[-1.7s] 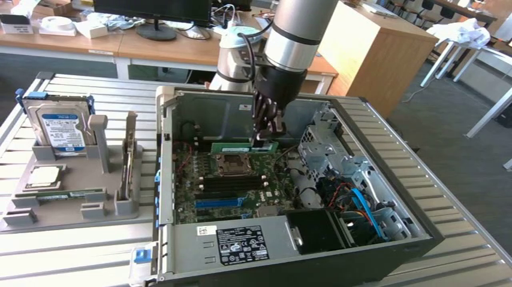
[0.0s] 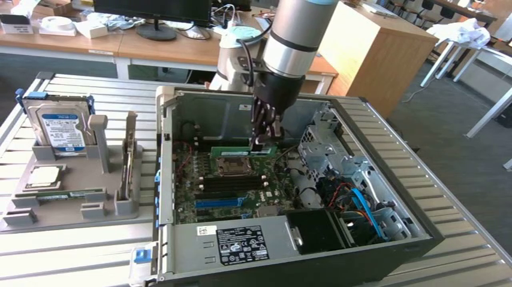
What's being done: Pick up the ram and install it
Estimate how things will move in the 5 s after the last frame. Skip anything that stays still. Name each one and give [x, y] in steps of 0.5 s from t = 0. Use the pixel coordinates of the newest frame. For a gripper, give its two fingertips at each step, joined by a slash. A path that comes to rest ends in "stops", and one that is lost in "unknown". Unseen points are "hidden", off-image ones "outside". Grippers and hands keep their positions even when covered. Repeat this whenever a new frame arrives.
green RAM stick: [243, 151] [242, 153] [242, 155] [242, 156] [241, 158] [241, 160] [241, 162] [240, 164] [240, 165] stops
gripper: [255, 150]/[255, 150] [254, 151]/[254, 151] [254, 152]/[254, 153] [253, 154]/[253, 155] [253, 156]/[253, 157] [252, 158]/[253, 158] [252, 159]/[252, 160] [251, 161]/[252, 162] [251, 163]/[251, 164] stops

